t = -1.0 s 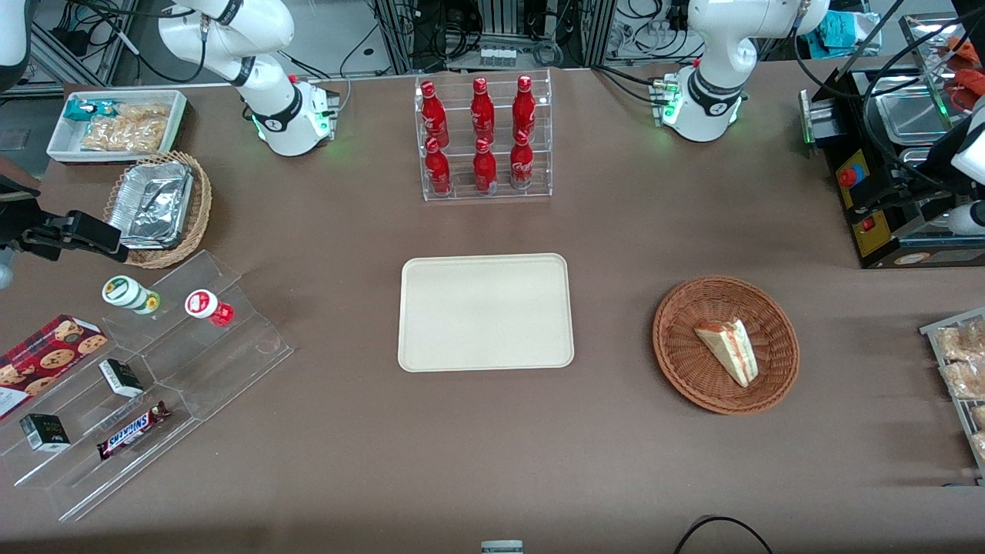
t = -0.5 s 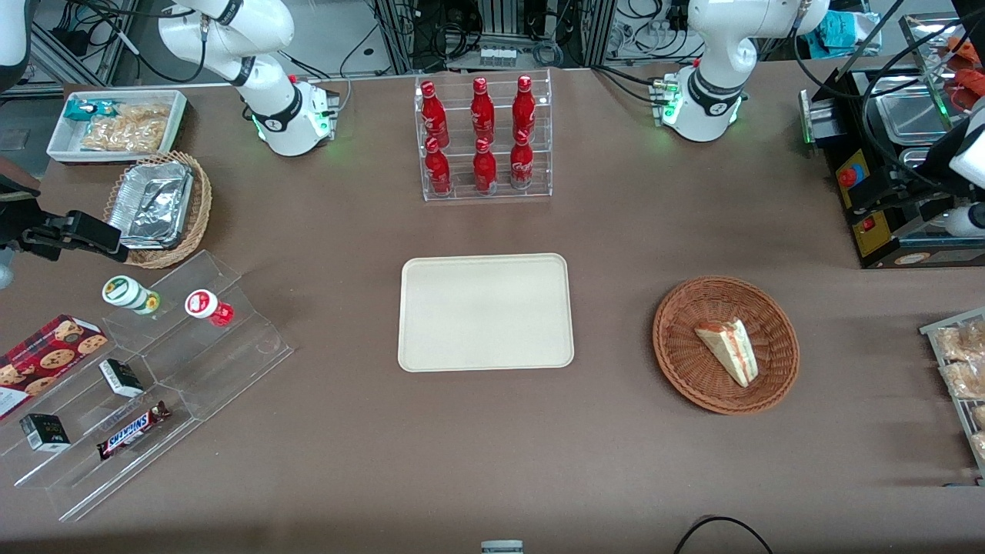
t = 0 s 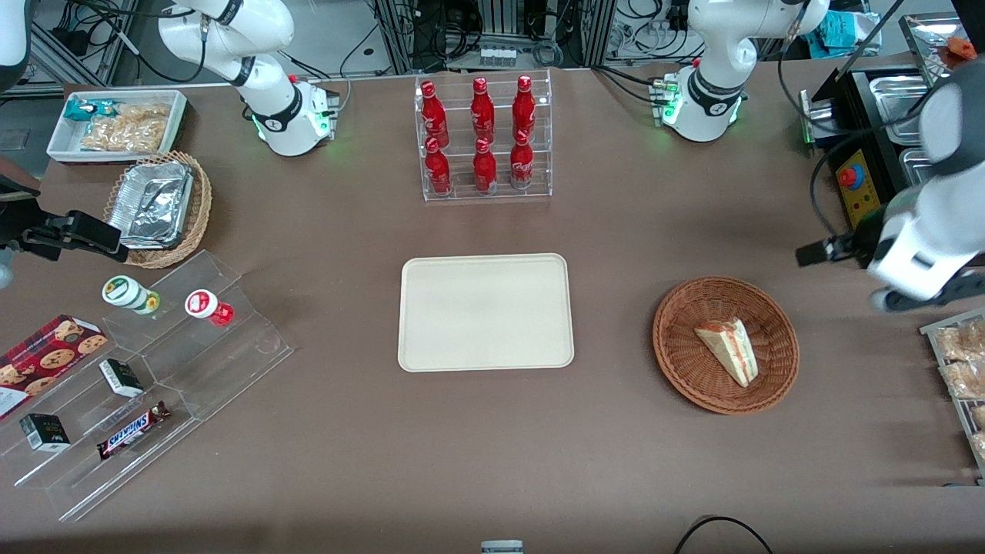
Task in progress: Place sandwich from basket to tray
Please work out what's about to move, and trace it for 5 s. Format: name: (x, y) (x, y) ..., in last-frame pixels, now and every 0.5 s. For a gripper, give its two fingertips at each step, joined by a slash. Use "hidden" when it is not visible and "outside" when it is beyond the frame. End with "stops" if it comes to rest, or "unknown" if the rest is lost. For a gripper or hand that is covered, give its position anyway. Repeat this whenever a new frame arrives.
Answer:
wrapped triangular sandwich: (729, 349) (729, 349) (729, 349) (729, 349) (682, 344) (573, 329) (498, 313) (483, 310) stops
gripper: (800, 261)/(854, 248) (746, 331)/(784, 305) (721, 348)/(755, 322) (719, 342)/(738, 327) (683, 332)/(696, 323) (552, 307)/(566, 302) (481, 296)/(495, 295) (475, 295)/(493, 295) (466, 285)/(509, 283) (564, 283)/(613, 277) (681, 251)/(733, 249)

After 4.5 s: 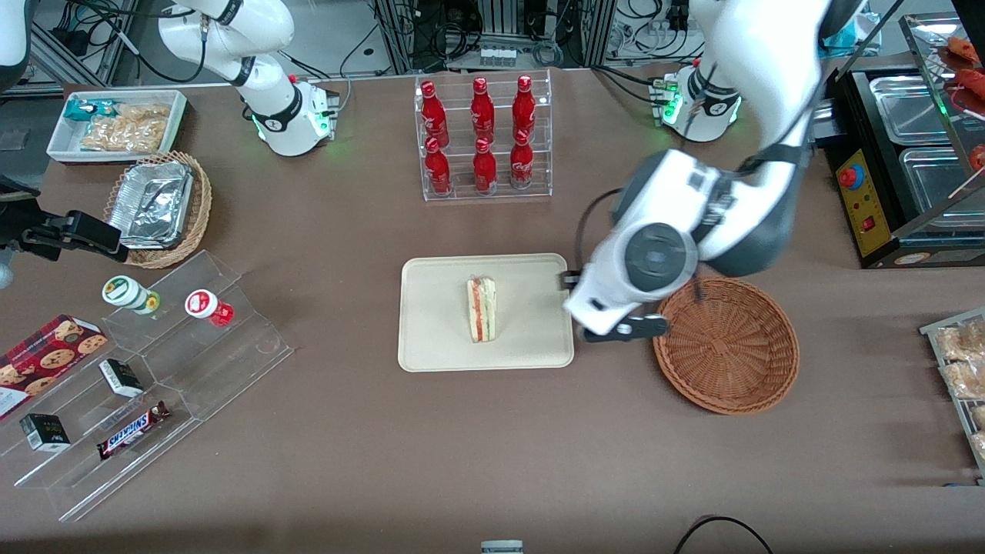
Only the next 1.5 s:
gripper: (571, 283)/(620, 277) (685, 247)/(738, 245) (750, 204)/(811, 198) (787, 205)/(850, 197)

